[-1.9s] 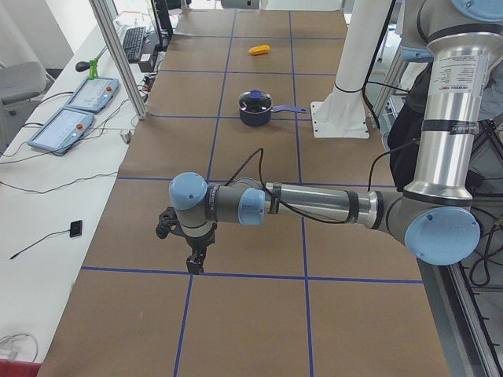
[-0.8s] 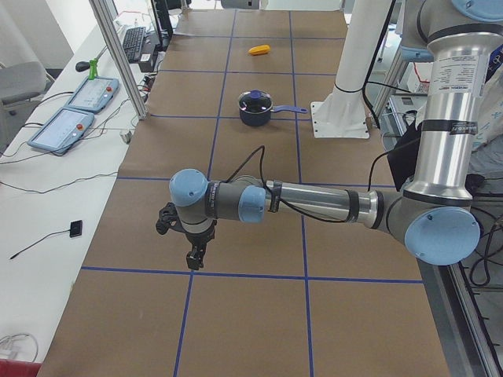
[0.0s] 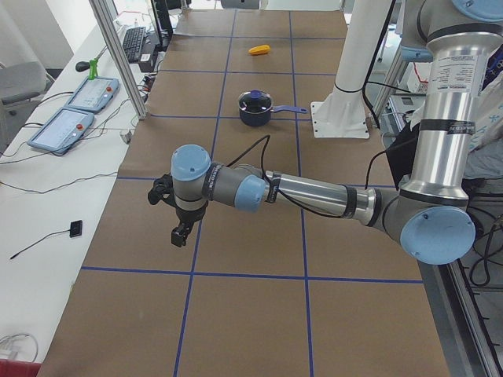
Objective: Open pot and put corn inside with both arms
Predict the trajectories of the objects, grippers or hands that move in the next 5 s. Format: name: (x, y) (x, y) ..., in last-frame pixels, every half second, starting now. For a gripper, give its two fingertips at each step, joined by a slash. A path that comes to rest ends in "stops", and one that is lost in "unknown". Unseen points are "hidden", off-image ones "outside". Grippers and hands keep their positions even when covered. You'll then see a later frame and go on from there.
robot's left gripper: (183, 243)/(199, 220) (174, 216)/(193, 196) (191, 173)/(203, 153) (219, 129)/(222, 113) (243, 103)/(244, 89) (248, 96)/(250, 84) (254, 101)/(256, 89) stops

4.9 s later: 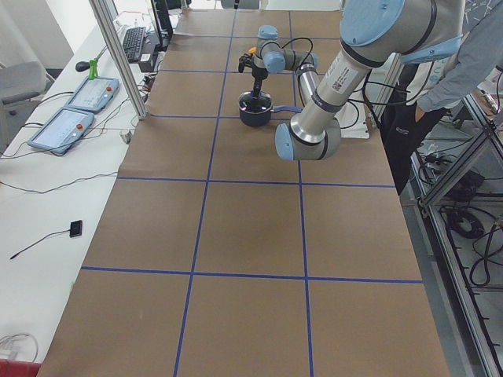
glass lid with blue knob: (255, 100) (254, 94) (251, 98) (246, 118) (239, 150) (239, 182) (241, 215) (241, 222) stops
robot's left gripper: (254, 102)/(256, 92) (253, 99)/(255, 91) (252, 93)/(255, 85) (243, 116)/(249, 107) (232, 146)/(241, 137) (233, 186)/(243, 176) (237, 219)/(246, 208) (236, 222)/(245, 210) (233, 220)/(245, 203) (217, 216)/(231, 198) (207, 220)/(221, 201)
robot's right gripper: (236, 10)/(236, 3) (236, 10)/(236, 3) (236, 10)/(236, 4) (234, 19)/(236, 14) (246, 39)/(247, 32) (261, 41)/(260, 34) (263, 43)/(261, 35) (262, 45)/(259, 38) (261, 46)/(258, 39) (257, 50)/(255, 42) (258, 51)/(254, 43)

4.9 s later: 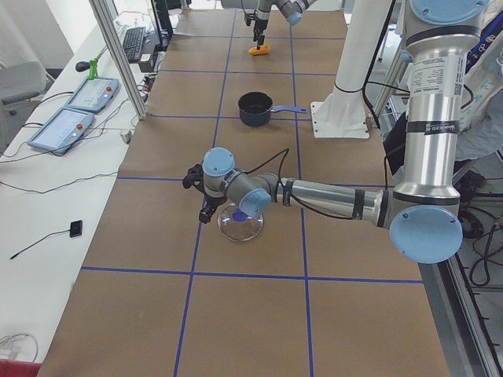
yellow corn cob: (259, 50) (259, 50) (259, 50) (256, 49) (250, 48) (243, 46) (243, 57) (247, 74) (251, 90) (253, 100) (254, 110)
robot's left gripper: (208, 220)/(222, 201) (205, 220)/(219, 202) (205, 220)/(219, 201) (204, 220)/(219, 201) (204, 220)/(219, 201) (201, 229)/(212, 207) (210, 262)/(217, 235) (221, 277)/(227, 249) (222, 278)/(228, 249) (222, 278)/(228, 249) (226, 283)/(231, 254)
robot's right gripper: (258, 51)/(254, 43) (257, 52)/(254, 44) (255, 53)/(253, 47) (256, 54)/(254, 48) (255, 53)/(253, 49) (242, 50)/(241, 47) (229, 48)/(229, 44) (235, 67)/(235, 63) (246, 93)/(246, 88) (250, 101)/(251, 93) (232, 82)/(234, 73)

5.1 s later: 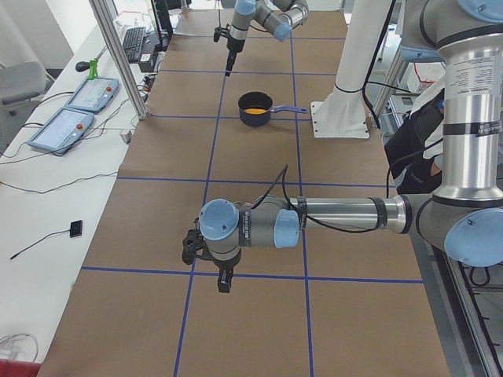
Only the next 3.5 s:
robot's left gripper: (227, 285)/(232, 255) (223, 283)/(229, 254) (219, 271)/(226, 243) stops
robot's right gripper: (228, 77)/(230, 68) (208, 35)/(209, 26) (223, 17)/(222, 8) (243, 12)/(243, 3) stops

